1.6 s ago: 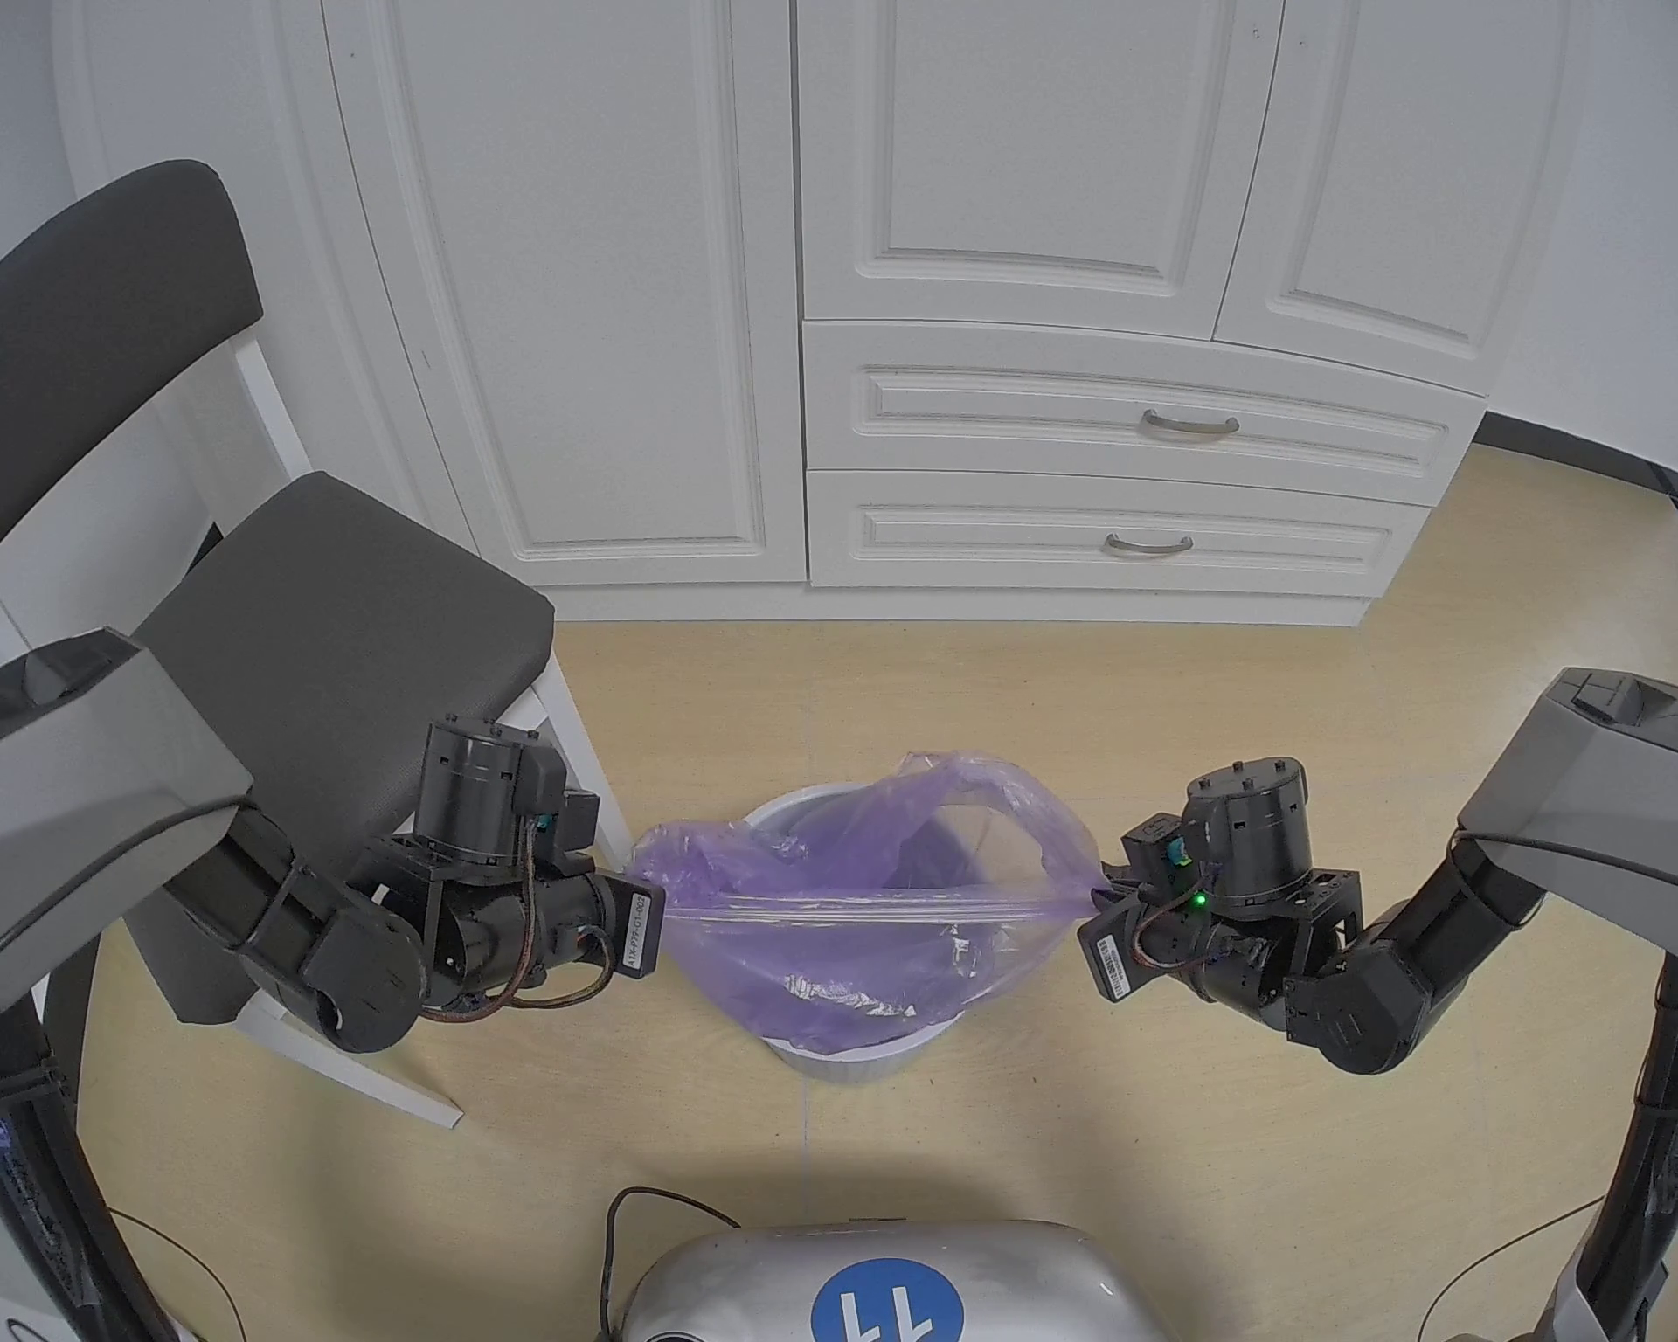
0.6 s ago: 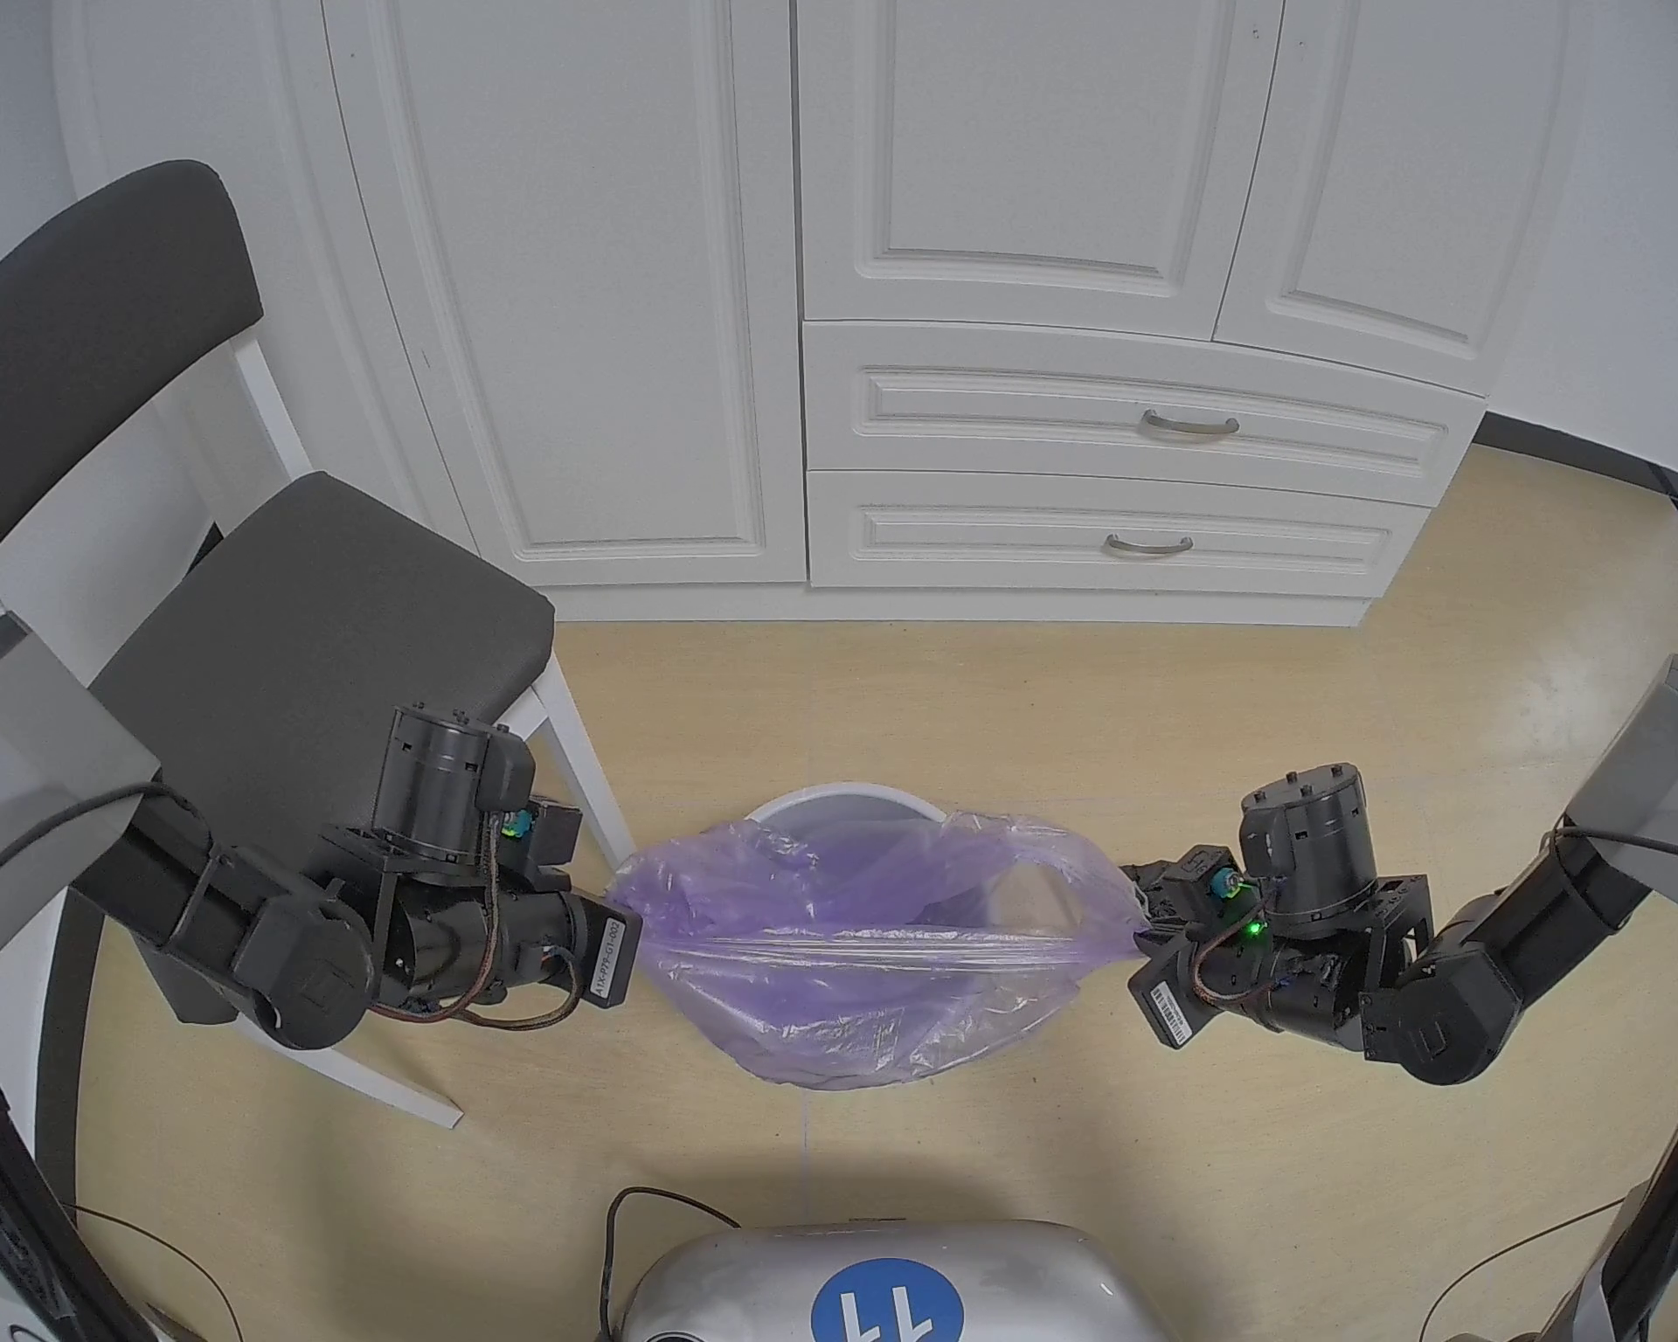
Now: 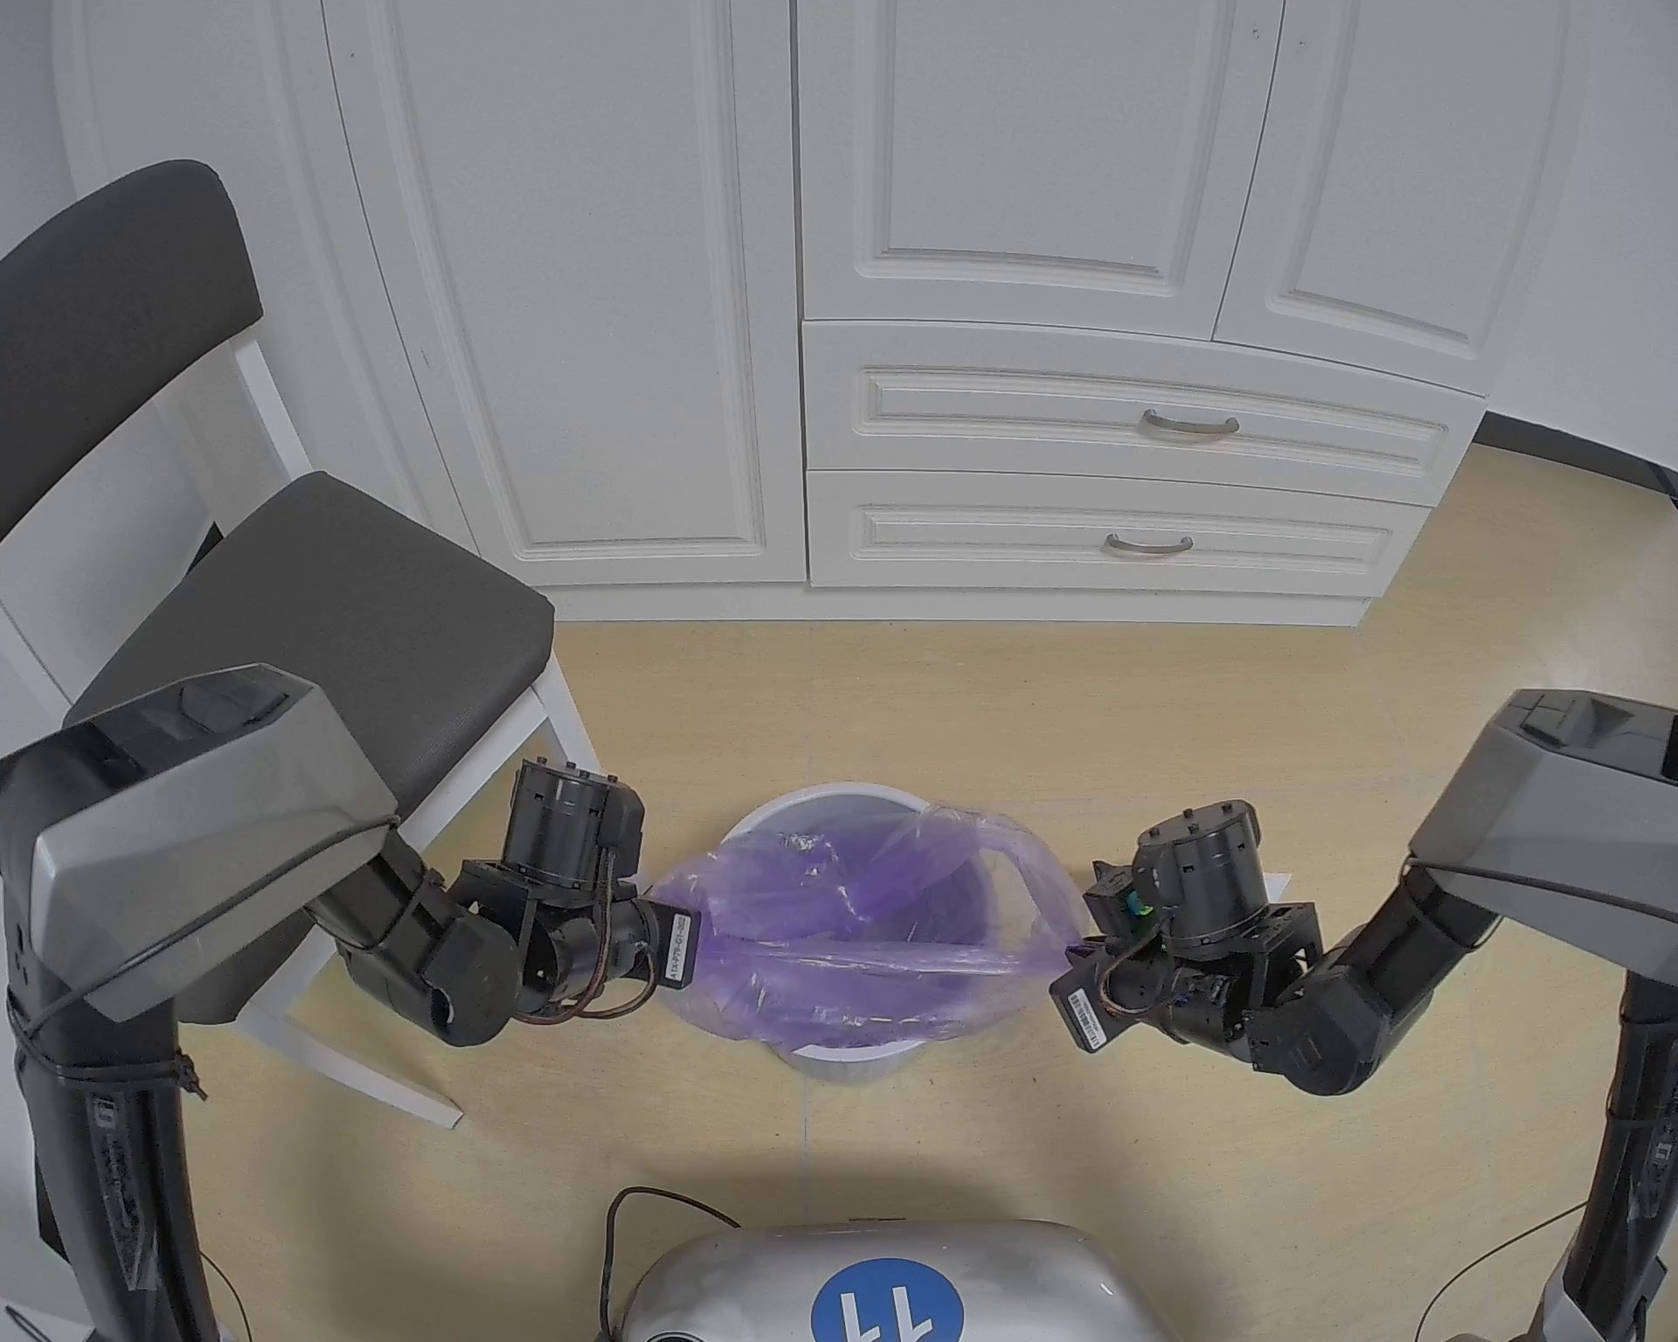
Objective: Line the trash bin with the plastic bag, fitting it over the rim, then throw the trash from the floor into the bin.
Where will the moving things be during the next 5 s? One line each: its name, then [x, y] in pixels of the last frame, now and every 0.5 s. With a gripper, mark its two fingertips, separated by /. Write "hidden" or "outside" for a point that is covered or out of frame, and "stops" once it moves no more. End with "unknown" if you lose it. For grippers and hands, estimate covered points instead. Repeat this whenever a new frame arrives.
purple plastic bag: [868, 931] [874, 907] [881, 883] [876, 870] [882, 900] [857, 885] [840, 875] [860, 899] [870, 906] [876, 904] [889, 909]
robot's left gripper: [657, 917]/[664, 918] [650, 868]/[656, 869] [617, 813]/[624, 815] [605, 802]/[612, 804] [652, 886]/[660, 888] [679, 820]/[686, 820] [727, 758]/[734, 757] [770, 833]/[776, 832] [769, 939]/[775, 939] [720, 886]/[726, 886] [667, 896]/[674, 897]
robot's right gripper: [1077, 951]/[1082, 947] [1060, 911]/[1066, 907] [1119, 876]/[1125, 872] [1148, 864]/[1155, 859] [1116, 896]/[1122, 892] [982, 823]/[988, 821] [863, 822]/[869, 822] [907, 826]/[913, 826] [962, 847]/[968, 846] [1027, 879]/[1033, 878] [1094, 919]/[1099, 916]

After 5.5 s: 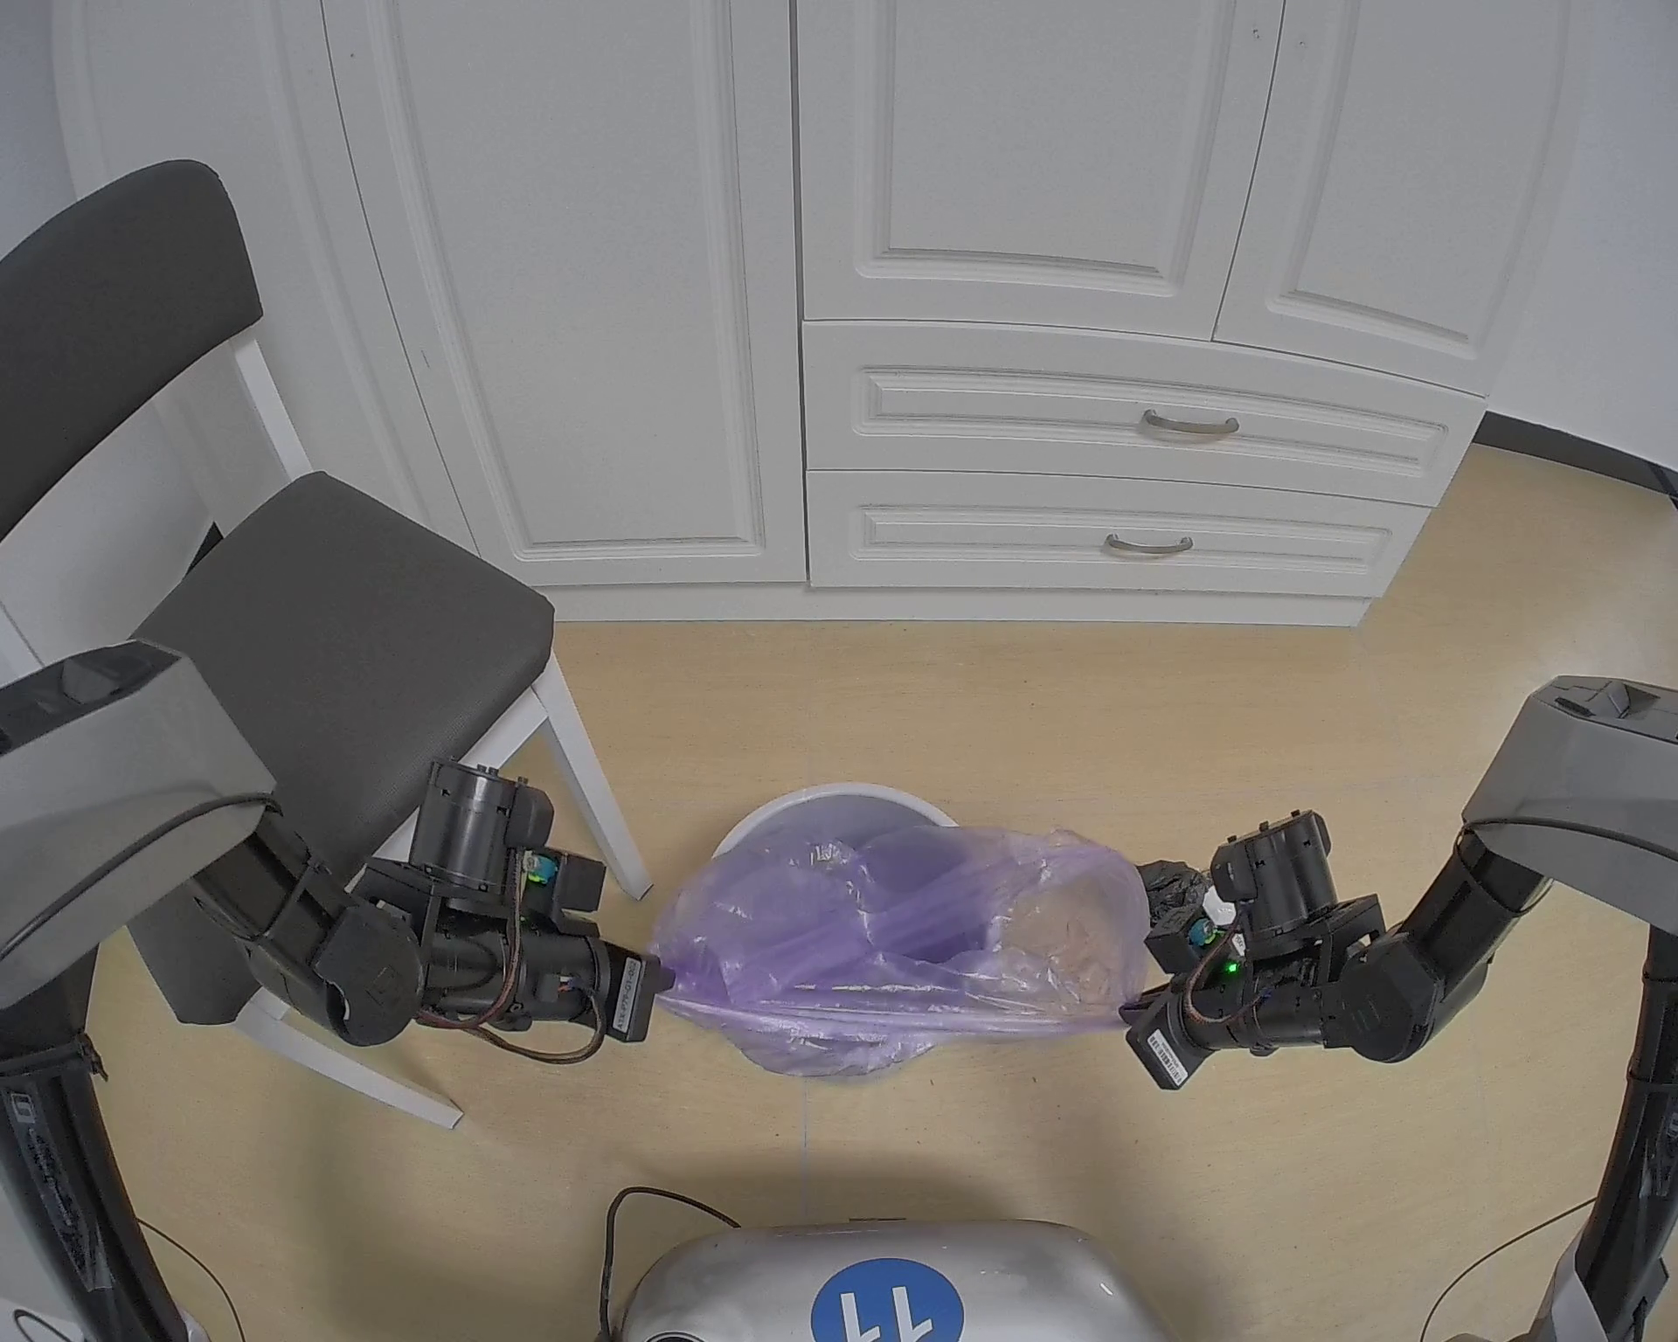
purple plastic bag: [899, 946] [868, 991] [857, 967] [860, 941] [862, 965] stops
robot's left gripper: [663, 977]/[669, 980] [653, 1026]/[659, 1028] [659, 943]/[665, 945] [672, 905]/[678, 906] [649, 966]/[656, 968] [659, 988]/[664, 990] [637, 973]/[643, 975] [642, 979]/[648, 981] [622, 980]/[629, 983] [543, 978]/[643, 1035] [510, 964]/[608, 1024]
robot's right gripper: [1126, 1012]/[1131, 1007] [1065, 1096]/[1069, 1091] [1035, 1074]/[1040, 1070] [1029, 970]/[1035, 967] [1051, 1047]/[1056, 1044] [1021, 1082]/[1026, 1078] [1045, 1054]/[1050, 1050] [1025, 1097]/[1096, 1036] [1070, 1080]/[1152, 965] [1027, 971]/[1115, 848] [1031, 1014]/[1100, 901]

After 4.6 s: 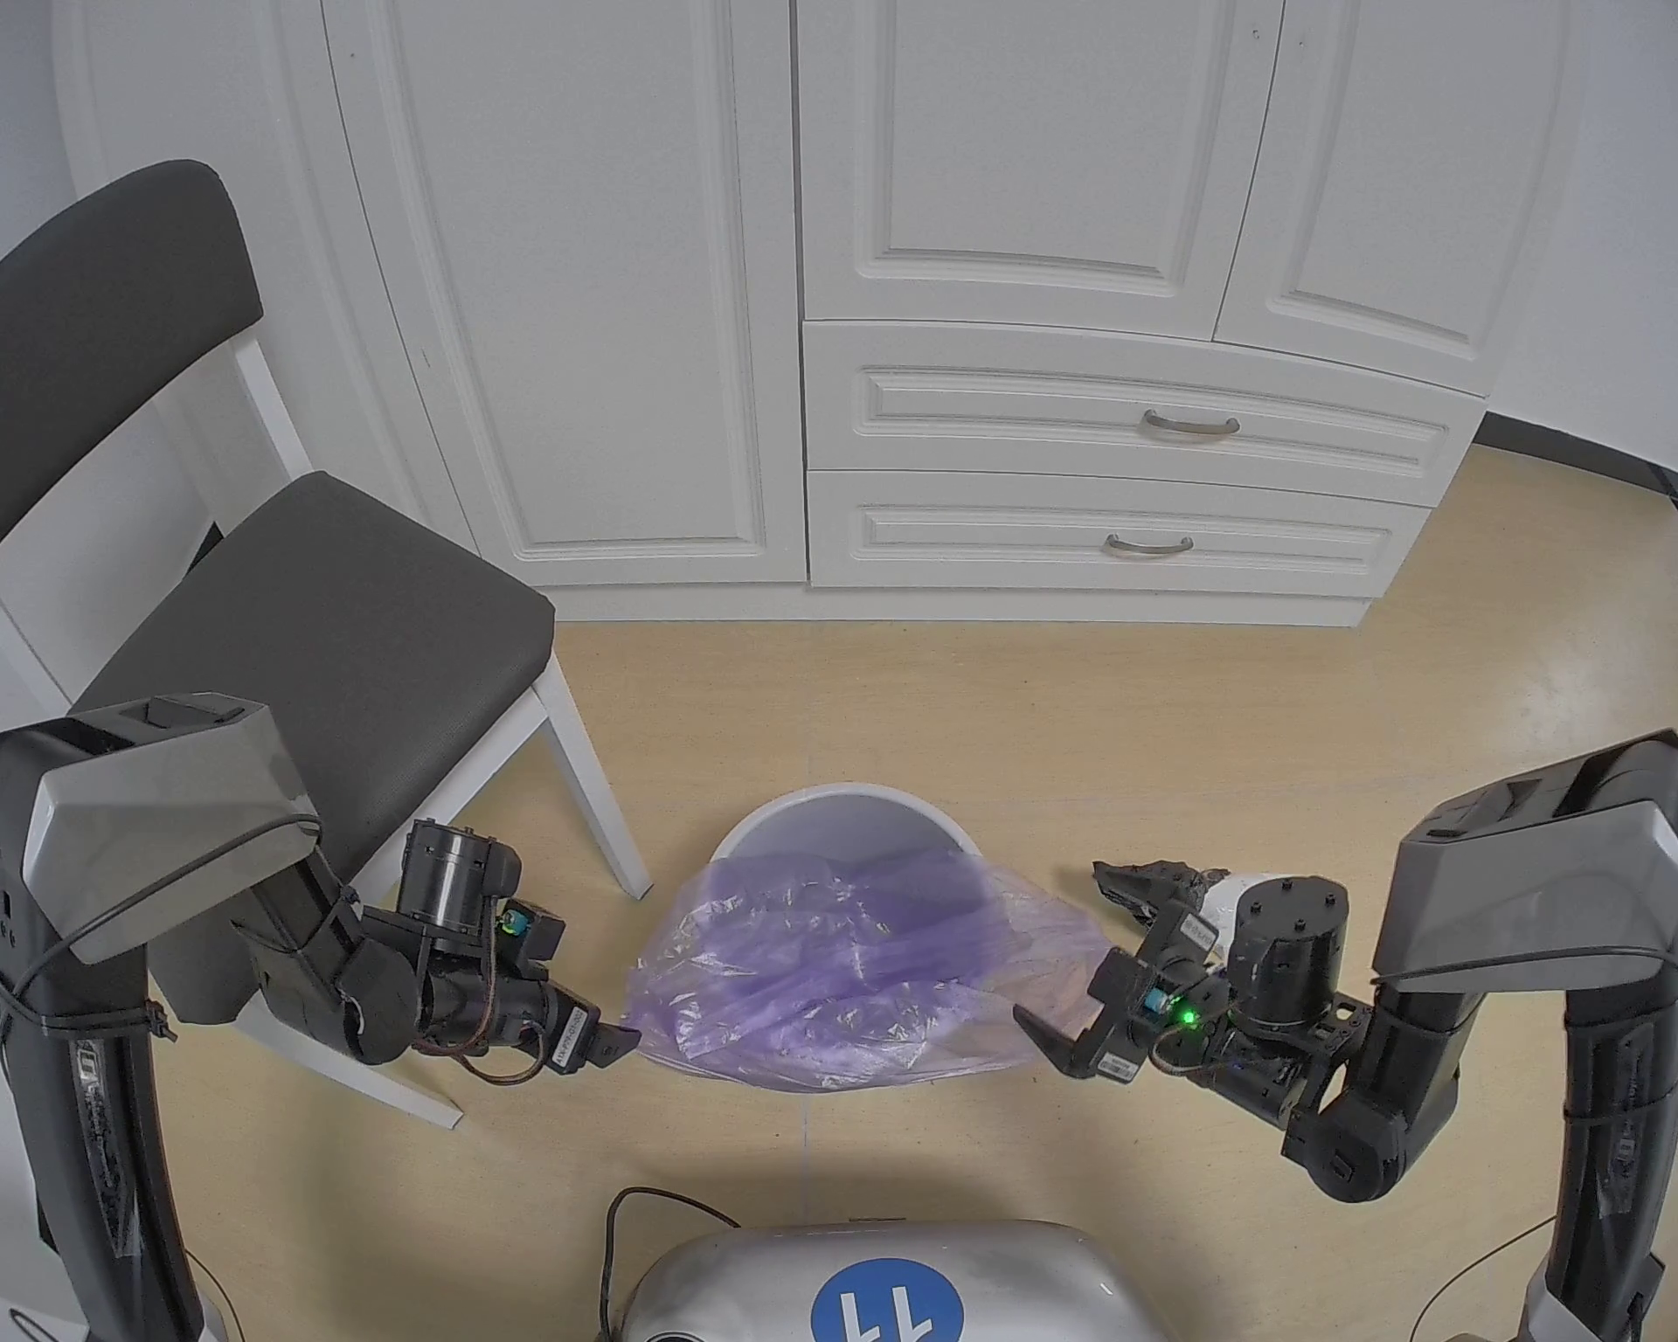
robot's left gripper: [534, 978]/[633, 1037] [508, 963]/[607, 1022] [509, 965]/[608, 1024] [511, 967]/[609, 1027] [511, 967]/[610, 1027] [510, 968]/[608, 1028] [504, 992]/[603, 1054] [481, 1047]/[582, 1113] [519, 1049]/[627, 1121] [593, 967]/[708, 1053] [621, 949]/[721, 1035]
robot's right gripper: [1022, 1005]/[1098, 880] [1027, 1001]/[1098, 891] [1016, 941]/[1102, 843] [1025, 975]/[1110, 870] [1016, 924]/[1106, 828] [1030, 936]/[1117, 839] [1051, 872]/[1058, 867] [1071, 786]/[1077, 783] [1052, 873]/[1057, 869] [1040, 837]/[1046, 833] [1039, 817]/[1045, 814]

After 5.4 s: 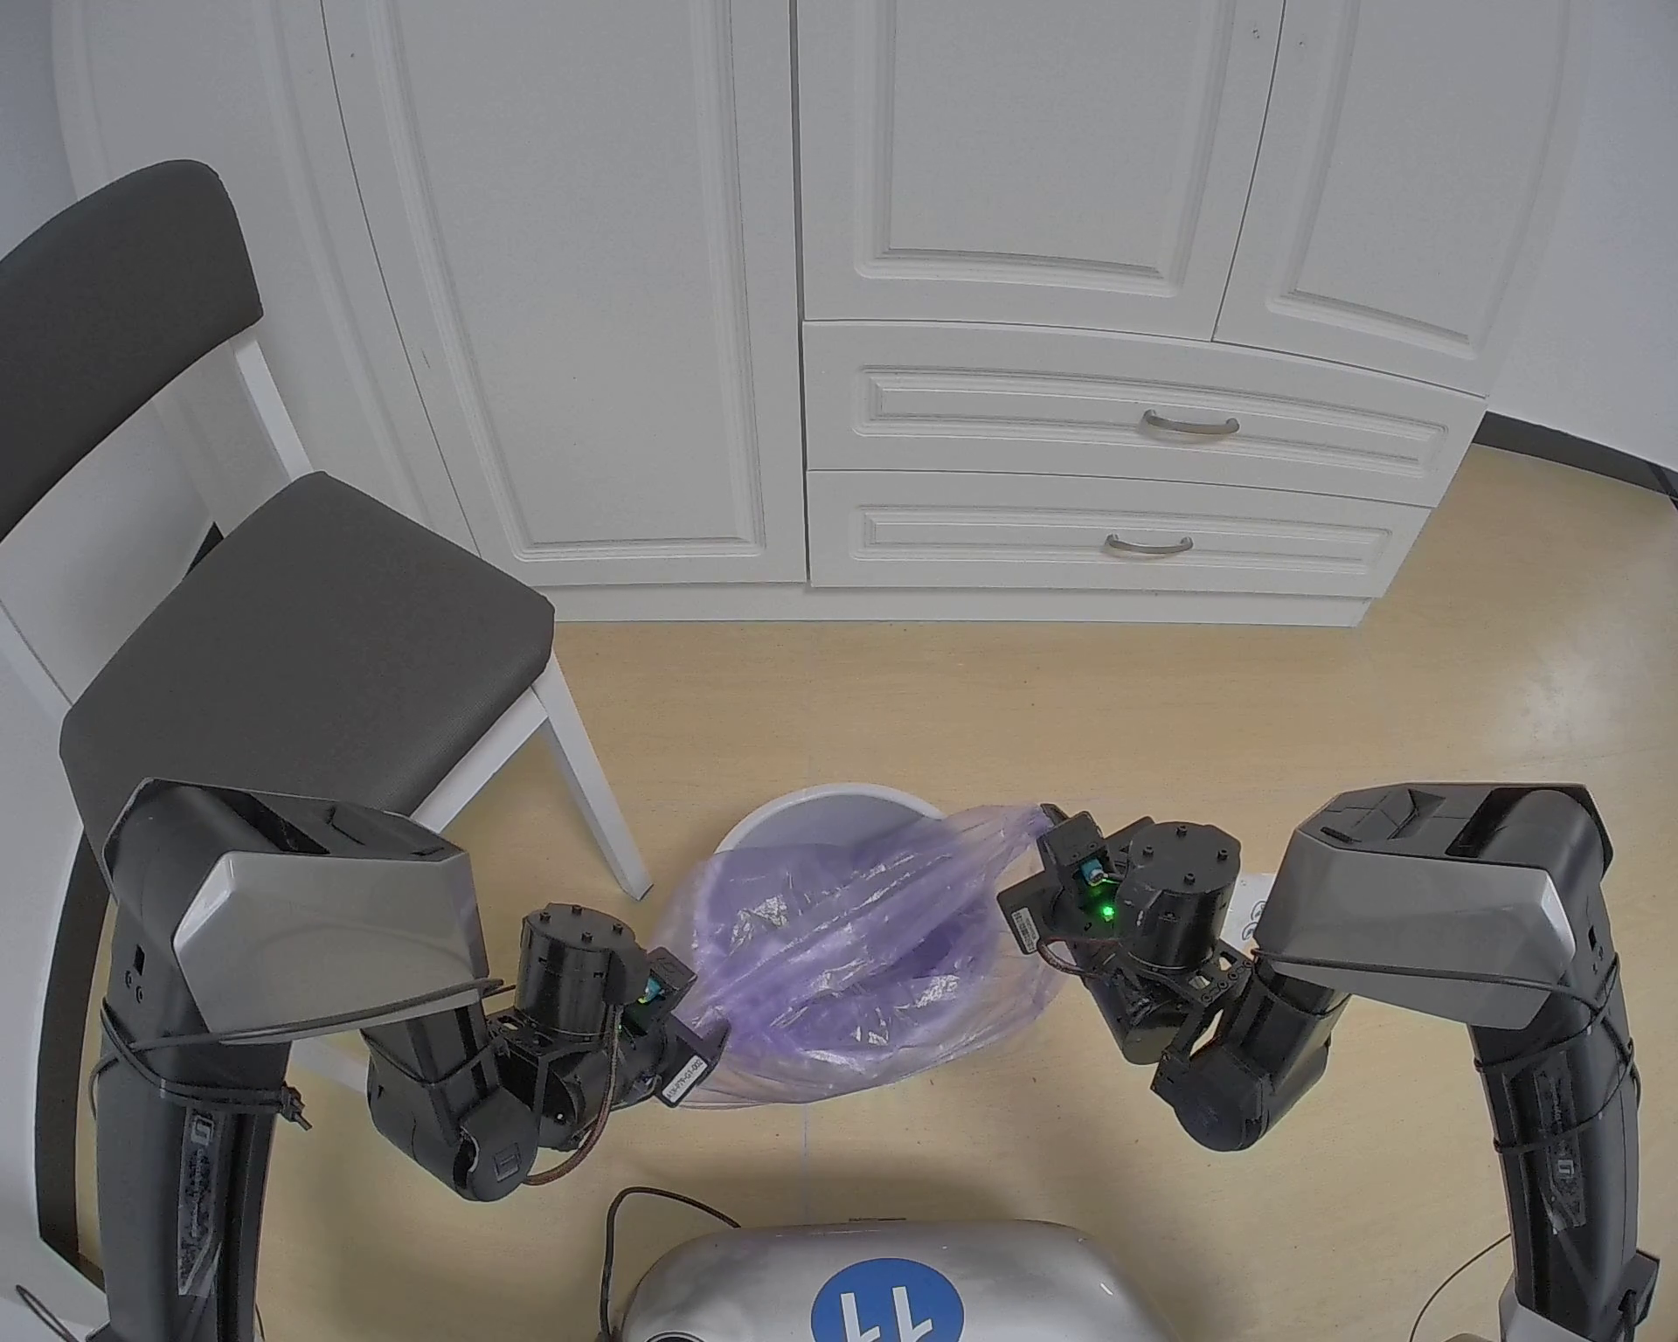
purple plastic bag: [849, 959] [870, 954] [891, 948] [882, 940] [862, 944] [866, 995] [859, 972] [866, 943] [863, 922] [858, 901] [852, 891]
robot's left gripper: [641, 960]/[721, 1028] [674, 926]/[680, 931] [769, 891]/[775, 894] [785, 858]/[792, 860] [693, 827]/[699, 828] [711, 904]/[718, 905] [745, 848]/[751, 849] [784, 785]/[790, 786] [756, 759]/[762, 758] [715, 729]/[721, 728] [709, 716]/[715, 714]
robot's right gripper: [1040, 814]/[1045, 811] [1060, 794]/[1066, 791] [1140, 840]/[1145, 837] [1138, 846]/[1143, 842] [1091, 875]/[1097, 872] [1097, 1019]/[1102, 1014] [1075, 971]/[1080, 968] [1097, 933]/[1102, 930] [1061, 860]/[1066, 860] [1064, 843]/[1069, 843] [1036, 810]/[1072, 817]

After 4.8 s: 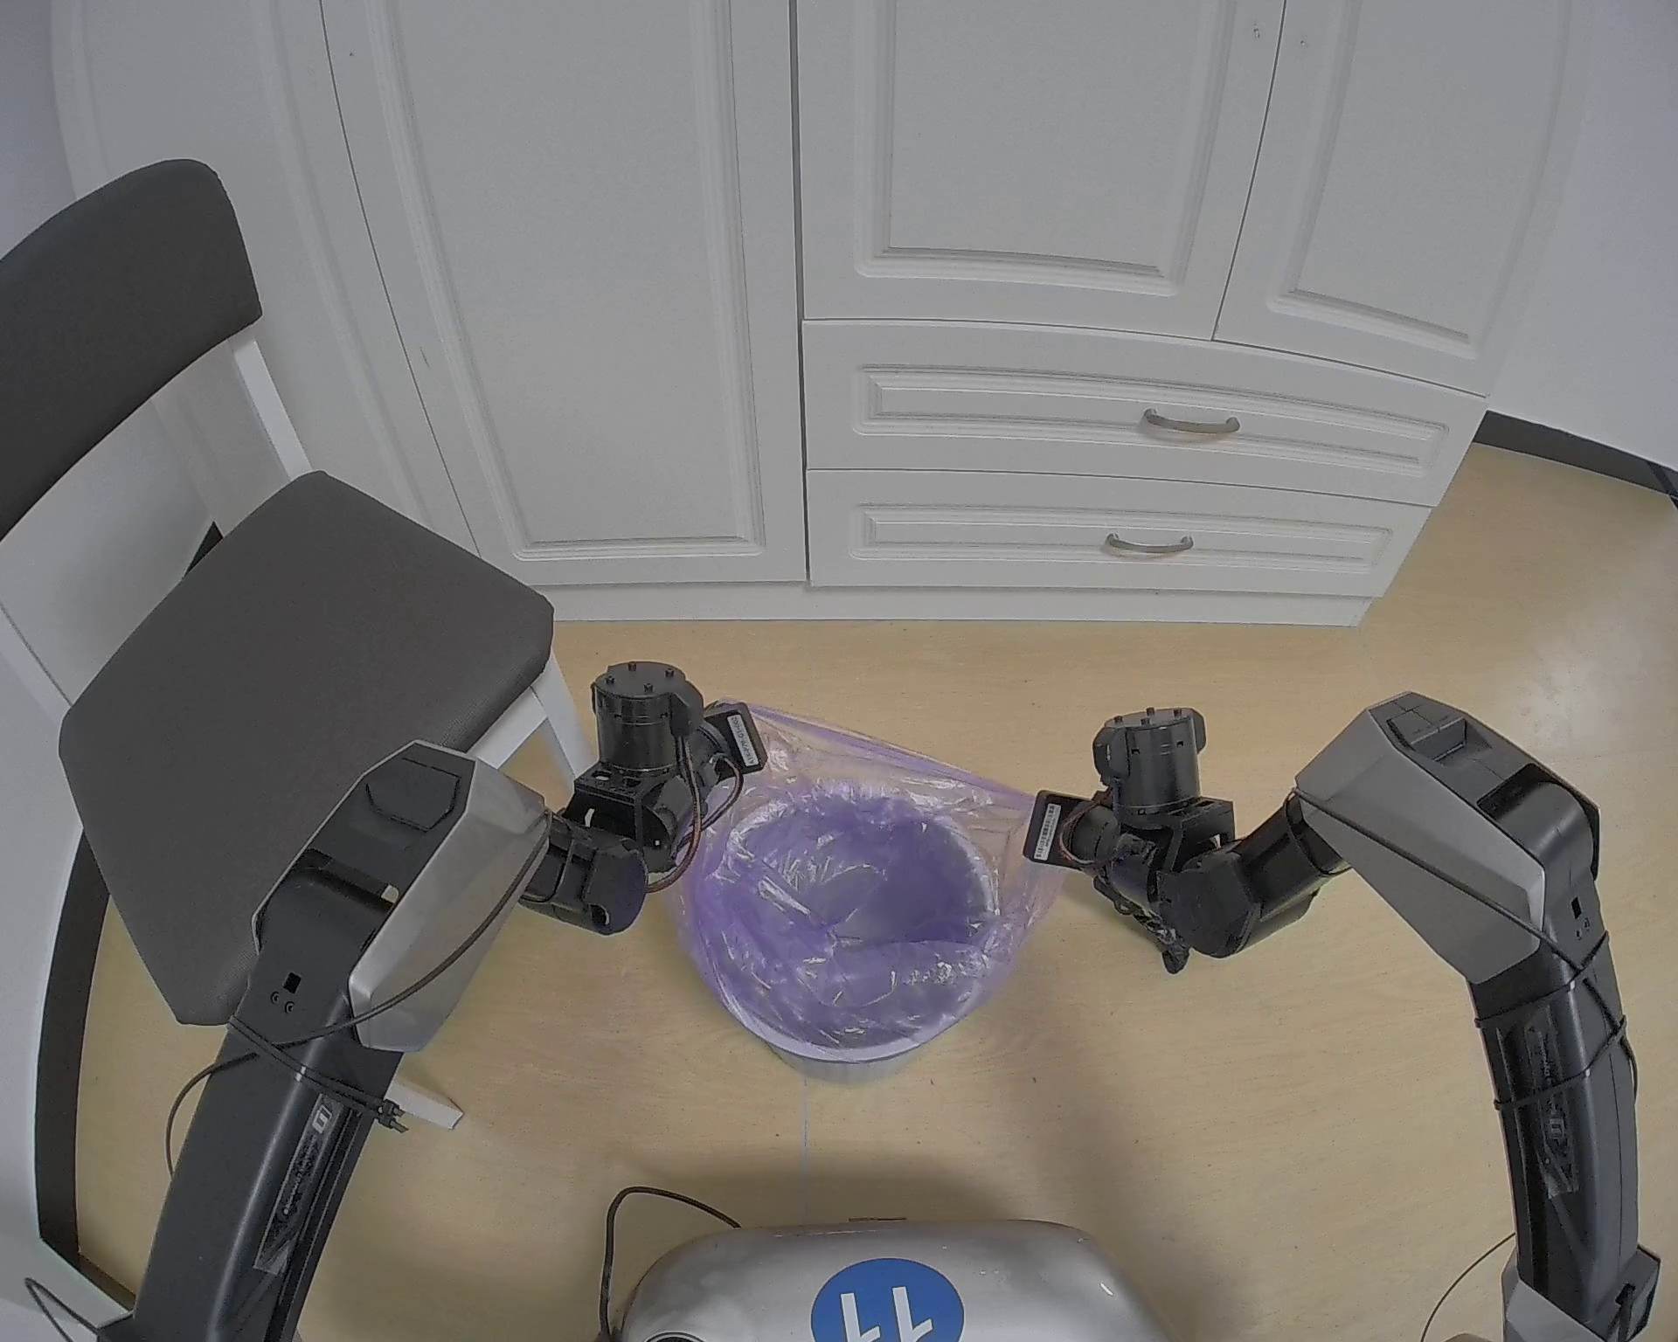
purple plastic bag: [855, 889] [848, 894] [842, 899] [840, 910] [834, 931] [834, 931] [834, 931] [834, 931] [836, 920] stops
robot's left gripper: [711, 708]/[717, 707] [705, 750]/[710, 749] [639, 741]/[721, 726] [603, 734]/[715, 720] [589, 764]/[708, 780] [579, 799]/[696, 822] [607, 808]/[726, 834] [634, 810]/[754, 828] [623, 800]/[738, 807] [578, 793]/[684, 789] [585, 814]/[693, 806]
robot's right gripper: [1054, 814]/[1060, 815] [1013, 849]/[1115, 852] [961, 839]/[1075, 823] [885, 905]/[1003, 882] [825, 1080]/[944, 1025] [812, 1074]/[935, 1017] [859, 935]/[991, 898] [898, 886]/[1019, 869] [944, 809]/[1055, 820] [949, 773]/[1056, 796] [965, 792]/[1075, 808]

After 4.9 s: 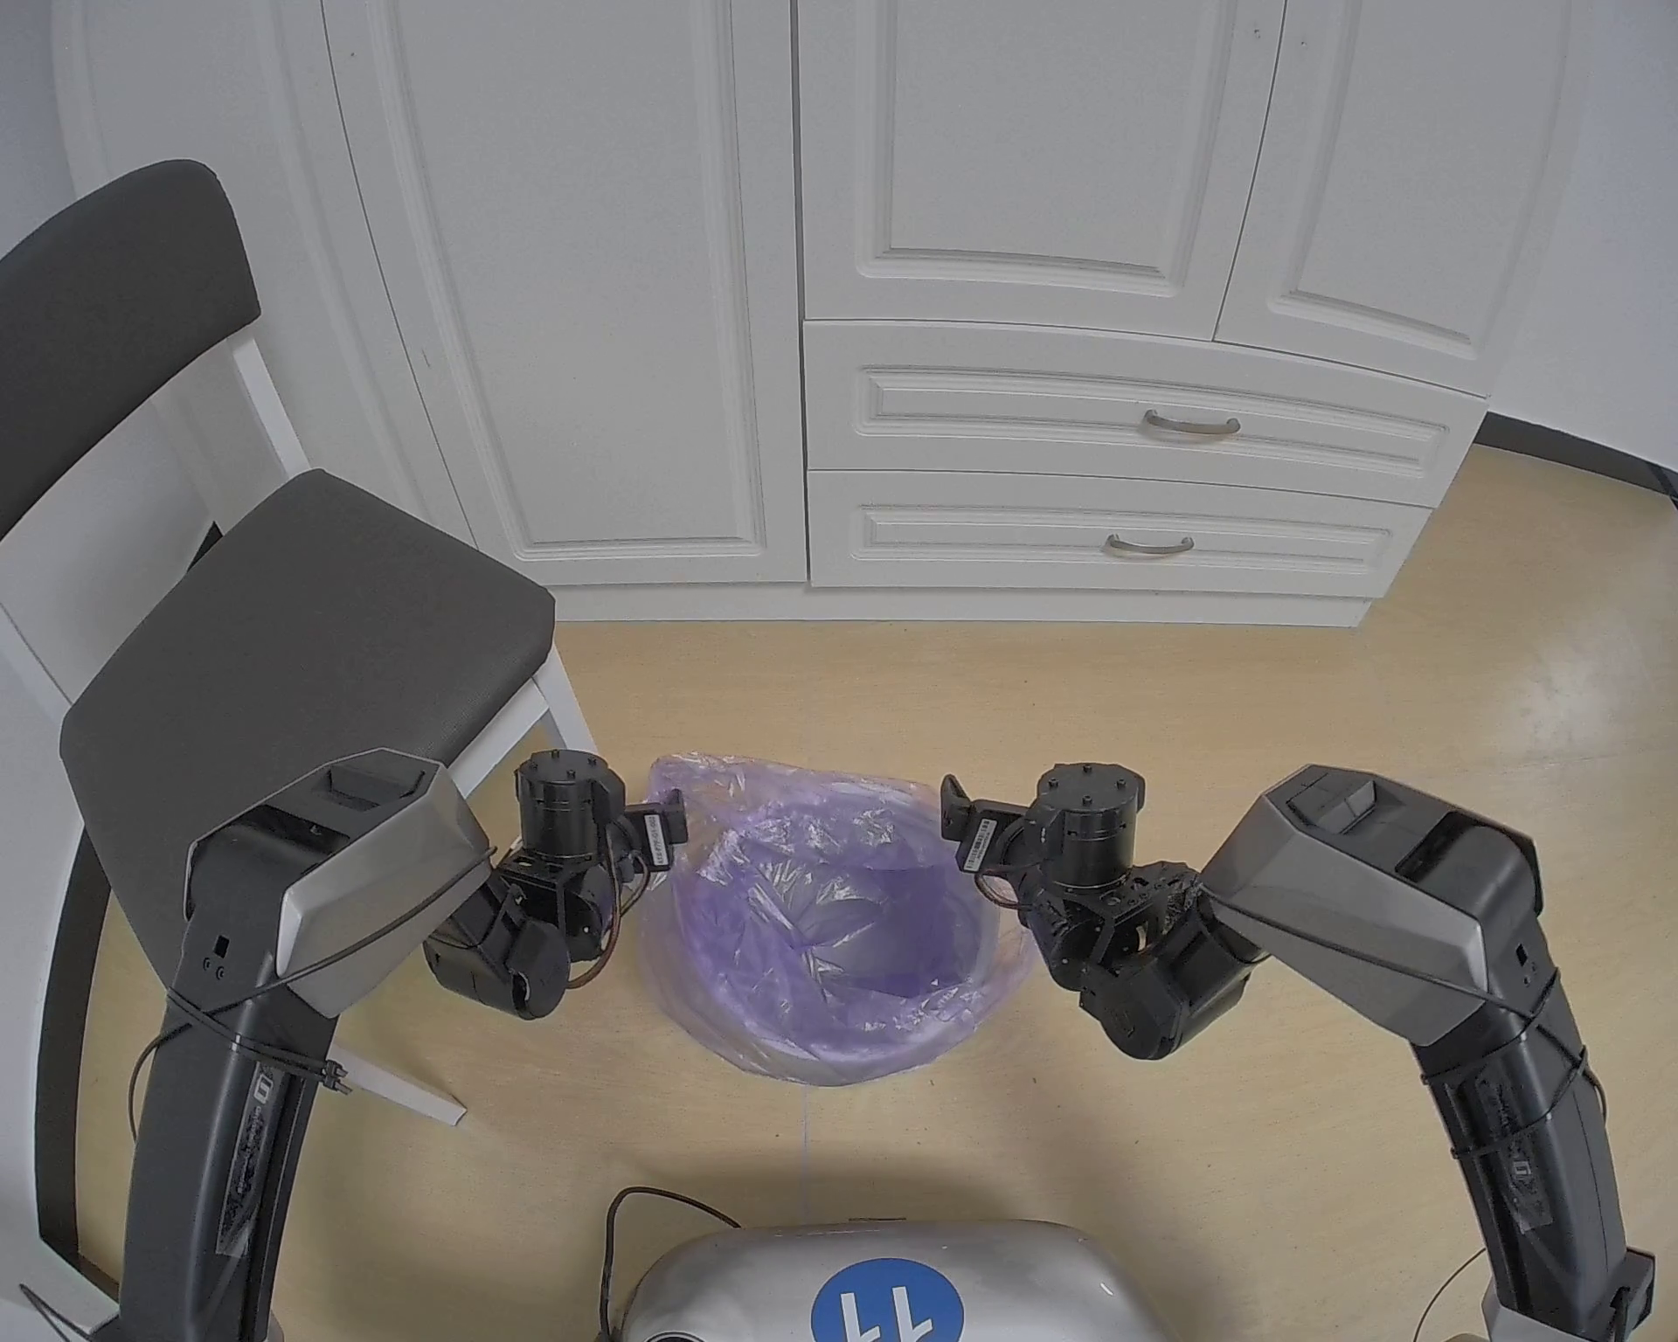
purple plastic bag: [834, 915] [836, 917] [842, 917] [842, 916] [842, 915] [845, 915] [843, 916] [821, 920] [814, 924] [825, 939] [806, 945]
white round trash bin: [847, 931] [847, 931] [847, 931] [847, 931] [847, 931] [847, 931] [842, 930] [815, 929] [813, 934] [833, 958] [831, 964]
robot's left gripper: [572, 809]/[677, 799] [613, 798]/[727, 793] [612, 795]/[727, 790] [611, 795]/[726, 790] [607, 798]/[720, 792] [615, 821]/[732, 821] [626, 927]/[748, 939] [581, 976]/[695, 1014] [573, 938]/[686, 966] [586, 914]/[700, 940] [524, 936]/[634, 982]
robot's right gripper: [954, 781]/[1063, 801] [986, 867]/[1097, 871] [1021, 843]/[1127, 855] [995, 857]/[1095, 879] [1023, 878]/[1116, 909] stops

